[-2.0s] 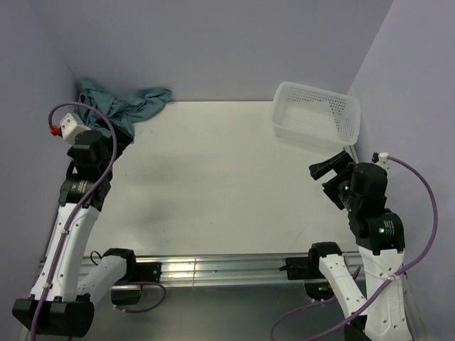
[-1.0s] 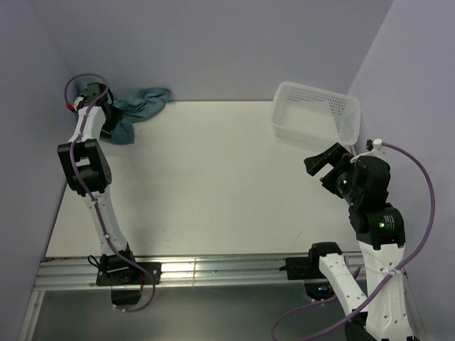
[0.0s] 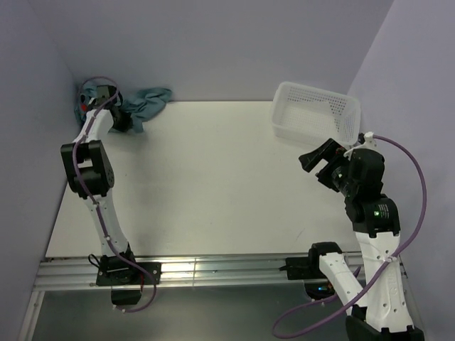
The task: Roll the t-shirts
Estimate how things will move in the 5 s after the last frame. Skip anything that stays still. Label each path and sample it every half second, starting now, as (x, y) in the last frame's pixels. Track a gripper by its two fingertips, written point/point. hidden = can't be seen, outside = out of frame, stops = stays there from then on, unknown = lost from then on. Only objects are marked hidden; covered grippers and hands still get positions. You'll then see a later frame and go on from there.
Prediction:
teal t-shirt: (118, 107) (132, 144) (174, 165) (188, 173) (188, 173) (188, 173) (189, 170) (208, 172) (200, 175) (194, 177) (195, 188)
robot's left gripper: (132, 126)/(132, 126) (185, 176)/(185, 176) (263, 168)/(265, 167) (195, 176)/(214, 161) (181, 198)/(201, 185) (174, 209)/(193, 196) (162, 212)/(181, 197) (175, 209)/(193, 199) (191, 202)/(212, 192) (192, 200)/(212, 189) (183, 212)/(202, 200)
robot's right gripper: (301, 156)/(320, 169) (272, 170)/(287, 180) (282, 178)/(296, 188) (276, 194)/(289, 205) (279, 200)/(292, 210) (278, 194)/(285, 203) (284, 183)/(284, 183) (296, 176)/(296, 176) (234, 193)/(234, 193) (221, 226)/(221, 226) (196, 254)/(203, 247)

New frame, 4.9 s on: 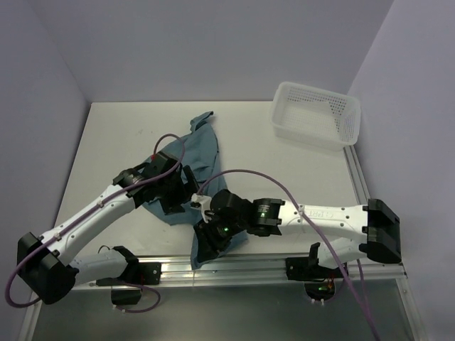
teal t-shirt: (196, 188) (193, 190) (193, 190) (193, 190) (193, 190) (193, 190) (193, 190) (198, 189) (193, 207) stops
robot's left gripper: (185, 210)/(205, 198) (183, 234)/(203, 224) (190, 253)/(212, 247) (197, 246)/(218, 242) (202, 229)/(219, 226) (208, 221)/(220, 219) (213, 224)/(213, 224) (192, 208)/(192, 208) (176, 203)/(176, 203) (163, 201)/(163, 201) (160, 204)/(160, 204)
robot's right gripper: (198, 259)/(203, 252) (214, 193)/(224, 191) (208, 162)/(220, 164) (212, 168)/(221, 170) (212, 166)/(219, 168) (212, 166)/(219, 168) (210, 164)/(217, 166) (223, 167)/(223, 167) (208, 222)/(212, 222) (211, 185)/(220, 186) (210, 196)/(220, 196)

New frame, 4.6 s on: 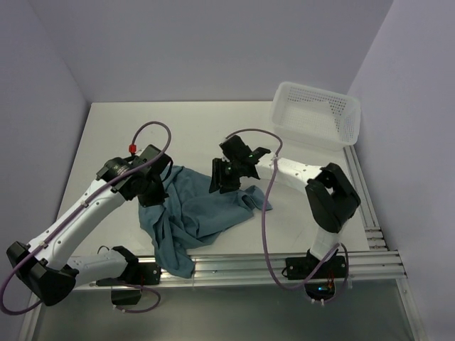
teal t-shirt: (191, 212) (192, 209) (192, 206) (194, 189) (192, 200) (196, 201) (196, 201) (196, 201) (200, 202) stops
robot's left gripper: (161, 202)/(161, 202) (160, 204)/(160, 204) (162, 201)/(162, 201) (147, 133)/(147, 133) (176, 205)/(191, 199) (176, 198)/(194, 192) (178, 197)/(190, 193) (183, 200)/(183, 200) (168, 178)/(168, 178) (144, 183)/(144, 183) (144, 185)/(144, 185)
robot's right gripper: (210, 191)/(220, 192) (208, 196)/(218, 196) (208, 195)/(208, 195) (220, 115)/(220, 115) (258, 191)/(258, 191) (273, 205)/(273, 205) (272, 206)/(272, 206) (272, 206)/(272, 206) (262, 233)/(264, 233) (250, 207)/(262, 210) (251, 213)/(261, 216)

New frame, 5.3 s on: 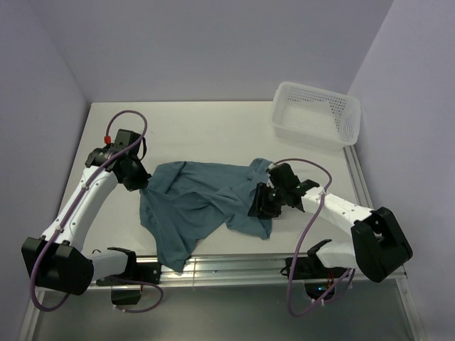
teal t-shirt: (201, 204) (192, 184) (183, 164) (155, 161) (185, 192) (186, 190) (184, 184) (183, 183) stops
robot's left gripper: (145, 186)/(145, 186) (145, 184)/(145, 184) (127, 105)/(127, 105) (38, 124)/(38, 124) (90, 57)/(90, 57) (145, 110)/(145, 110) (135, 106)/(152, 94) (111, 115)/(125, 100) (130, 149)/(144, 134) (136, 142)/(136, 142) (110, 137)/(110, 137)
robot's right gripper: (248, 214)/(257, 216) (251, 211)/(251, 211) (240, 128)/(240, 128) (299, 131)/(299, 131) (270, 74)/(270, 74) (235, 102)/(235, 102) (241, 83)/(245, 93) (247, 116)/(255, 122) (264, 172)/(269, 174) (268, 179)/(268, 179) (275, 178)/(275, 178)

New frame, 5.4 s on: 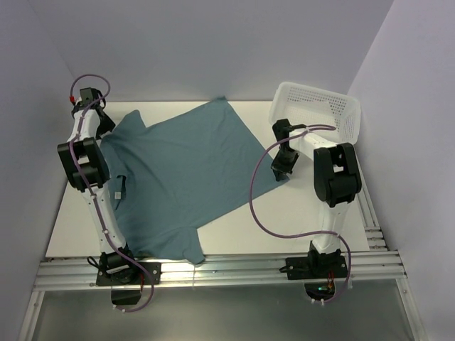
teal t-shirt: (183, 177) (184, 178) (185, 179) (185, 180) (185, 180) (185, 180) (184, 179) (185, 174) (186, 168) (188, 161) (188, 161)
robot's left gripper: (102, 138)/(110, 132) (115, 132)/(116, 131) (133, 117)/(134, 117) (105, 107)/(117, 97) (120, 170)/(131, 157) (127, 189)/(137, 176) (128, 191)/(138, 181) (132, 173)/(143, 165) (135, 163)/(145, 155) (132, 145)/(142, 133) (129, 162)/(141, 147)
robot's right gripper: (279, 180)/(279, 180) (282, 187)/(282, 187) (283, 192)/(283, 192) (279, 176)/(279, 176) (273, 169)/(275, 170) (265, 172)/(268, 173) (265, 175)/(266, 175) (263, 169)/(264, 169) (262, 165)/(263, 166) (254, 154)/(263, 158) (221, 199)/(235, 202)

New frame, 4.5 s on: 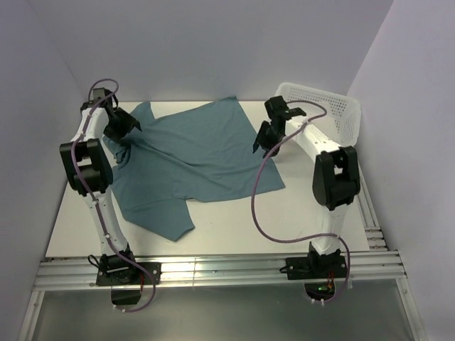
robot's left gripper: (131, 144)/(141, 131) (129, 166)/(141, 151) (130, 200)/(142, 184) (128, 206)/(139, 188) (125, 205)/(137, 188) (123, 204)/(135, 186) (124, 206)/(136, 188) (129, 205)/(140, 190) (152, 196)/(166, 186) (160, 195)/(170, 190) (162, 200)/(169, 198)
robot's right gripper: (253, 153)/(262, 157) (221, 202)/(234, 205) (187, 227)/(201, 231) (175, 239)/(189, 245) (168, 233)/(175, 236) (170, 234)/(170, 234) (158, 190)/(158, 190) (172, 172)/(183, 179) (216, 175)/(225, 177) (261, 175)/(267, 178) (266, 177)/(273, 181)

